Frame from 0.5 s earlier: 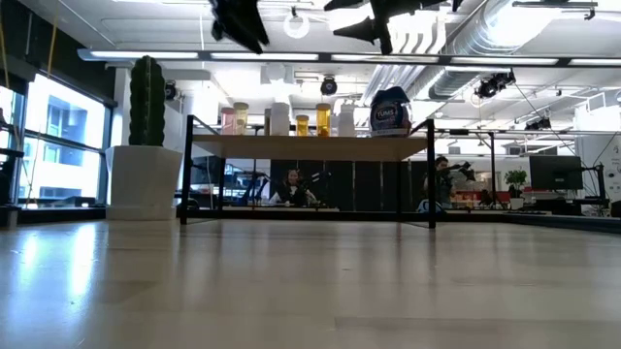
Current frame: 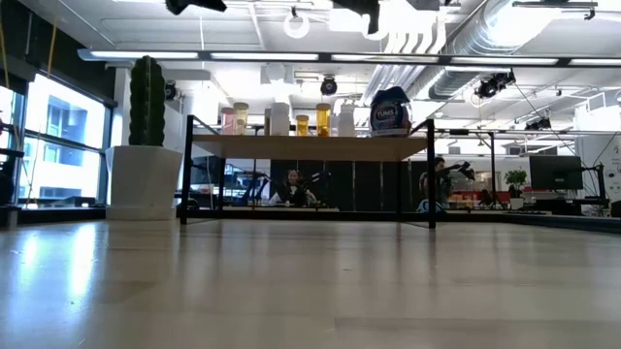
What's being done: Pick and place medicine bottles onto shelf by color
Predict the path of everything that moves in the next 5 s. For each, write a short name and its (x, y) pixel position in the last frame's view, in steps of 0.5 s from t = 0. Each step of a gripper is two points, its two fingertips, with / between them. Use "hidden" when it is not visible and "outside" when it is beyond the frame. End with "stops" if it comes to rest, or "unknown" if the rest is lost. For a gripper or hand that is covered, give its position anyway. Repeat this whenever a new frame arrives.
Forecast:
robot's left gripper: (226, 10)/outside (196, 24)/(190, 3) (168, 39)/(159, 18) (165, 79)/(158, 64) (161, 91)/(156, 83) stops
robot's right gripper: outside outside outside outside outside outside (494, 6)/(474, 40) (501, 52)/(482, 80) (494, 75)/(480, 97) stops

